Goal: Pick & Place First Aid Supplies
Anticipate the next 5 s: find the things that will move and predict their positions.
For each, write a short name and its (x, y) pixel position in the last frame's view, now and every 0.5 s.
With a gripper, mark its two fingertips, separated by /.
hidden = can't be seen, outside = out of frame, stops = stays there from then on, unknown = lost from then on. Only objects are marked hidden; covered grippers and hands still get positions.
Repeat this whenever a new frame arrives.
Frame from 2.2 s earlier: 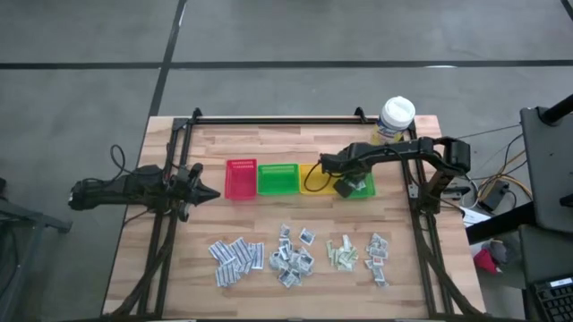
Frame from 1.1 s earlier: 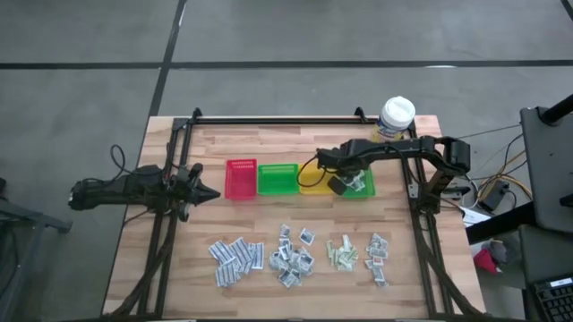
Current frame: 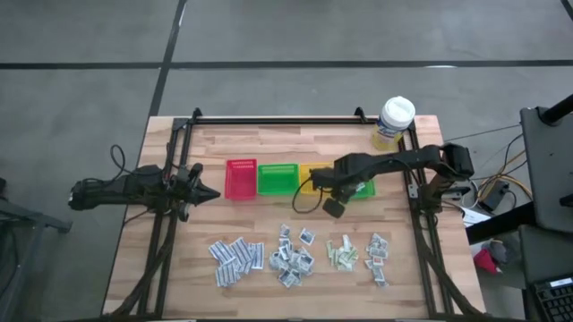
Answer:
robot's right gripper: (340, 197)/(342, 195) (320, 218)/(321, 215) (313, 231)/(313, 228) (313, 236)/(313, 230) (310, 238)/(310, 230) (307, 237)/(307, 231) (308, 235)/(308, 232) (315, 230)/(315, 230) (334, 213)/(334, 213) (350, 189)/(350, 189) (363, 178)/(363, 178)

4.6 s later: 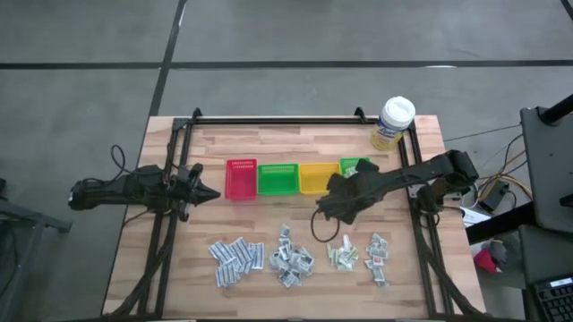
robot's right gripper: (352, 187)/(352, 187) (365, 176)/(365, 176) (360, 164)/(360, 164) (355, 161)/(355, 161) (359, 165)/(359, 165) (359, 173)/(359, 173) (358, 174)/(358, 173) (356, 179)/(359, 176) (353, 178)/(355, 176) (336, 187)/(337, 185) (323, 210)/(323, 208)

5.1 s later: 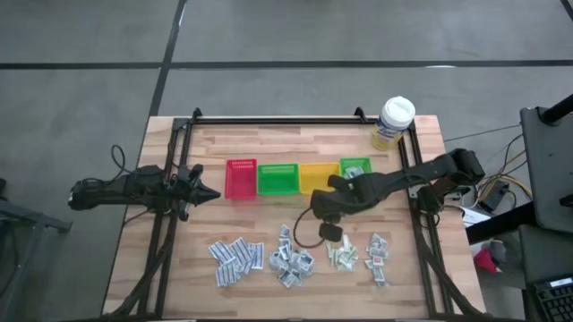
robot's right gripper: (321, 214)/(322, 211) (318, 222)/(318, 219) (316, 230)/(316, 227) (319, 240)/(319, 237) (317, 247)/(317, 244) (314, 256)/(313, 249) (313, 260)/(313, 253) (309, 261)/(309, 254) stops

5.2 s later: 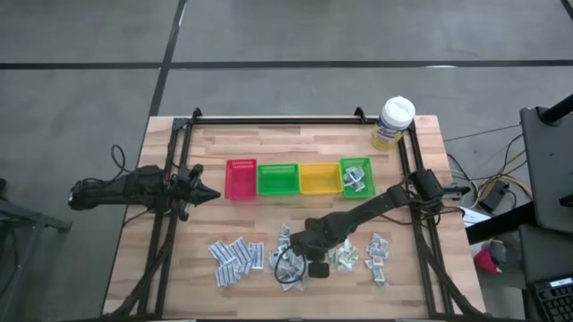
robot's right gripper: (309, 257)/(309, 255) (311, 254)/(311, 254) (316, 250)/(315, 250) (342, 199)/(342, 199) (363, 167)/(363, 167) (369, 150)/(369, 150) (368, 160)/(368, 160) (362, 178)/(362, 178) (358, 180)/(359, 180) (357, 180)/(359, 178) (348, 182)/(351, 179)

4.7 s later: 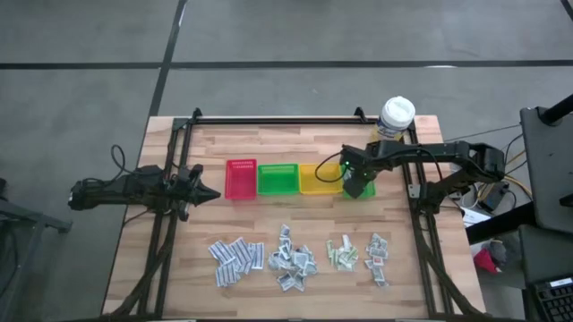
robot's right gripper: (357, 180)/(359, 177) (341, 189)/(342, 187) (329, 220)/(329, 218) (327, 242)/(326, 240) (316, 262)/(315, 261) (304, 270)/(303, 268) (300, 260)/(298, 255) (301, 255)/(298, 248) (301, 251)/(299, 244) (303, 246)/(301, 240) (304, 247)/(302, 240)

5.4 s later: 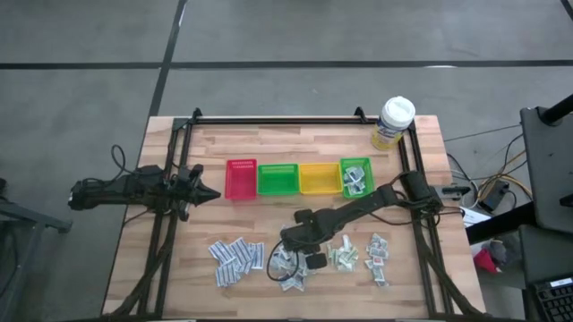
small grey square sachet: hidden hidden (305, 248) (307, 245) hidden hidden hidden hidden hidden (355, 182) (354, 182)
robot's right gripper: (305, 247)/(303, 241) (305, 245)/(304, 242) (307, 239)/(307, 238) (314, 227)/(314, 227) (330, 203)/(330, 203) (334, 192)/(334, 192) (365, 174)/(365, 174) (386, 169)/(386, 169) (365, 173)/(365, 173) (362, 176)/(362, 176) (361, 182)/(361, 182)

